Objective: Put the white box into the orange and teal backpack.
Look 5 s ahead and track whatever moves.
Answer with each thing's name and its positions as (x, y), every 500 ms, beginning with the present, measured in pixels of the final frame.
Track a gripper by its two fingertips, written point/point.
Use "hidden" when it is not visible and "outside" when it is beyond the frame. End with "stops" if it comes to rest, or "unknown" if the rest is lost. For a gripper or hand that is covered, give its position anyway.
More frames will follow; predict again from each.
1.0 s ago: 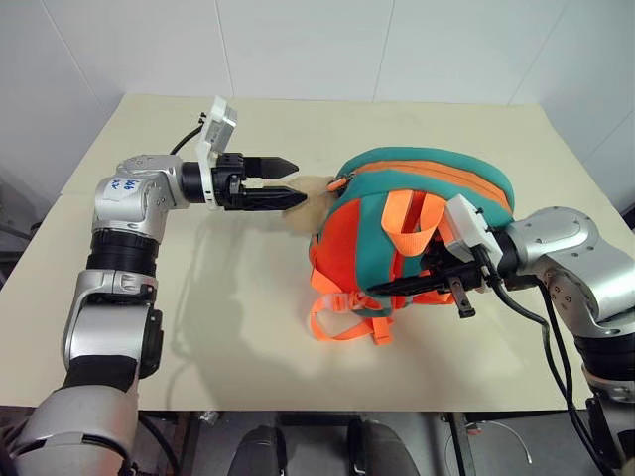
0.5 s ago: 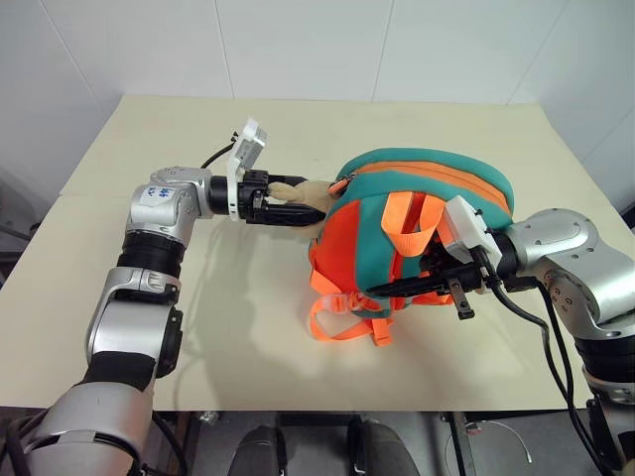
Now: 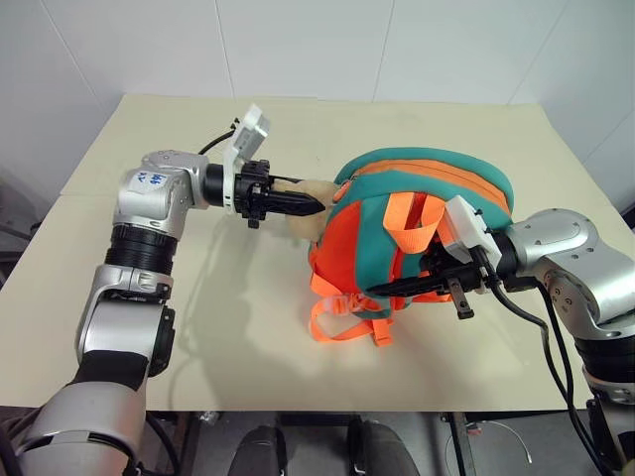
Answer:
orange and teal backpack: (407, 230) (406, 229) (405, 226) (403, 225) (400, 225) (397, 225) (389, 222) (398, 226) stops
beige plush keychain: (309, 206) (295, 176) (278, 179) (272, 190) (267, 206) (262, 223) (262, 247) (281, 197) (259, 203) (273, 240) (280, 243)
left gripper: (325, 207)/(316, 185) (307, 175)/(297, 150) (289, 182)/(281, 157) (283, 192)/(277, 167) (278, 210)/(274, 186) (272, 227)/(271, 205) (270, 252)/(272, 231) (292, 198)/(285, 177) (270, 194)/(265, 168) (226, 190)/(218, 160) (197, 193)/(188, 162)
right gripper: (366, 292)/(380, 267) (367, 289)/(381, 265) (366, 279)/(382, 256) (366, 279)/(382, 257) (365, 281)/(382, 259) (365, 283)/(382, 261) (362, 284)/(379, 262) (362, 282)/(379, 260) (368, 285)/(382, 254) (403, 295)/(411, 251) (484, 291)/(495, 250)

